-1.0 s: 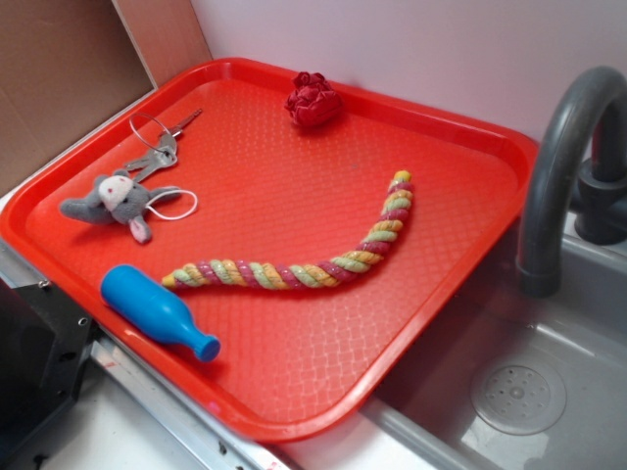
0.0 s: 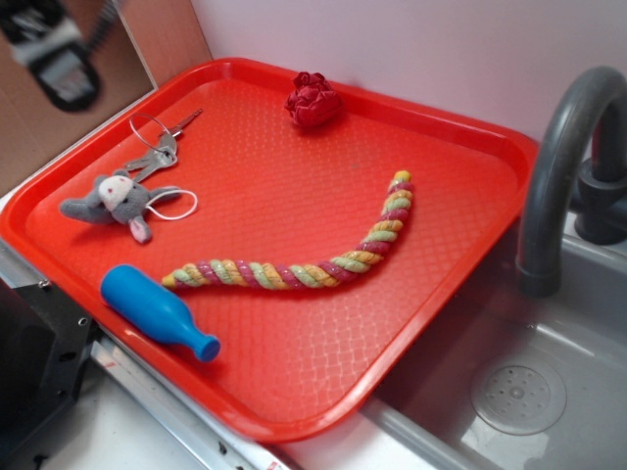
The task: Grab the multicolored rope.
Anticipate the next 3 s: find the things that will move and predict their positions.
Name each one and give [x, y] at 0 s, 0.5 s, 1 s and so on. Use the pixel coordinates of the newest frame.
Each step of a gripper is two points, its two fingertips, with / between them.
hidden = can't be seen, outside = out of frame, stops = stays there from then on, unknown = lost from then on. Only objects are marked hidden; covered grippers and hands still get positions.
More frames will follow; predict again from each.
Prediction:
multicolored twisted rope: [313, 268] [313, 268] [313, 268] [313, 268] [313, 266] [245, 189] [176, 112]
robot's right gripper: [84, 52]/[105, 98] [208, 114]/[221, 178] [265, 200]/[274, 261] [297, 262]/[302, 322] [303, 272]/[304, 315] [281, 270]/[283, 296] [183, 106]/[201, 116]

